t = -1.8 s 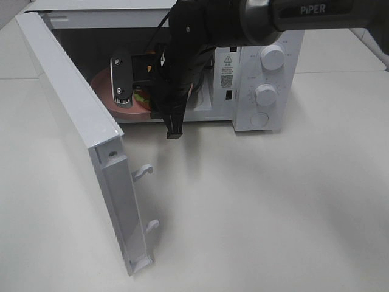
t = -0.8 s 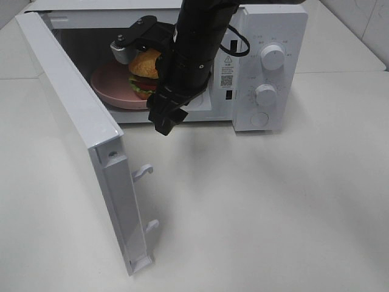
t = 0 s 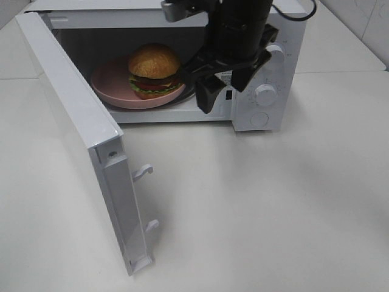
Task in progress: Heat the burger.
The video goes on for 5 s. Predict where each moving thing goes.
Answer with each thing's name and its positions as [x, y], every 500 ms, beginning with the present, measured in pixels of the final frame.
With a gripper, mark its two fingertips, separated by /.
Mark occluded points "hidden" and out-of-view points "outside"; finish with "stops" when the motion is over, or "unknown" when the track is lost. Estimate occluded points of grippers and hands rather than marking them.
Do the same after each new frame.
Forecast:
white microwave door: [86, 134] [86, 134] [86, 134] [86, 134] [86, 134] [86, 134] [86, 134] [86, 134] [97, 123] [124, 96] [140, 79]
left gripper: outside outside outside outside outside outside [9, 119]/[9, 109] [25, 114]/[25, 105] [60, 108]/[61, 99] [109, 105]/[111, 97] [161, 97]/[163, 88]
right gripper: [207, 113]/[239, 91] [274, 75]/[314, 60] [346, 89]/[372, 81] outside outside outside outside outside outside outside outside

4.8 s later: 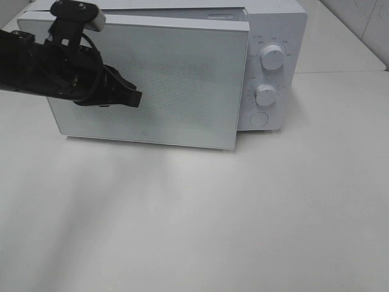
white microwave door: [140, 80] [139, 76] [137, 73] stops
left gripper: [139, 104]/[141, 96] [194, 86]/[197, 78] [245, 76]/[247, 67] [252, 79]/[255, 69] [226, 105]/[231, 96] [164, 91]/[171, 82] [104, 75]/[111, 66] outside outside outside outside

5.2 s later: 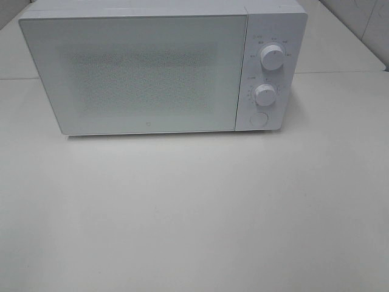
right gripper: outside outside outside outside outside outside outside outside [337, 34]/[344, 25] [300, 56]/[310, 50] [271, 69]/[287, 68]

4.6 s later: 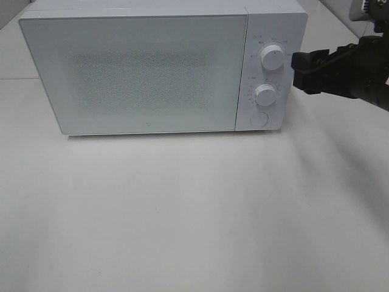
right gripper: [292, 61]/[303, 56] [266, 71]/[283, 72] [252, 83]/[273, 87] [251, 97]/[280, 99] [251, 88]/[281, 89] [251, 96]/[281, 95] [248, 97]/[279, 96] [247, 95]/[278, 93] [247, 98]/[279, 97] [248, 101]/[279, 99] [249, 102]/[280, 101]

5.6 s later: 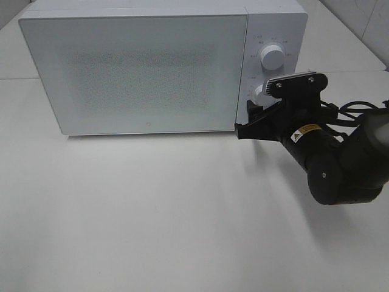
right gripper: [249, 104]/[281, 102] [247, 101]/[280, 98] [246, 98]/[280, 96] [248, 96]/[280, 94] [253, 96]/[277, 94] [254, 95]/[277, 95] [257, 91]/[274, 100] [260, 87]/[272, 105] [266, 85]/[265, 106] [266, 85]/[265, 106] [257, 75]/[256, 117]

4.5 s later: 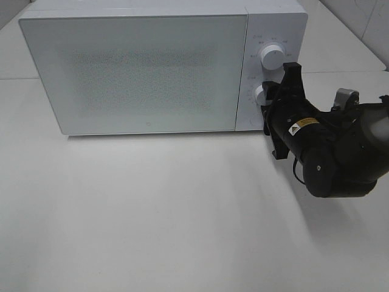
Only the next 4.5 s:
right gripper: [266, 85]/[265, 106] [257, 75]/[256, 117] [234, 95]/[236, 117] [221, 106]/[227, 113] [215, 111]/[226, 108] [271, 111]/[279, 94] [327, 113]/[334, 86] [382, 116]/[388, 79] outside outside

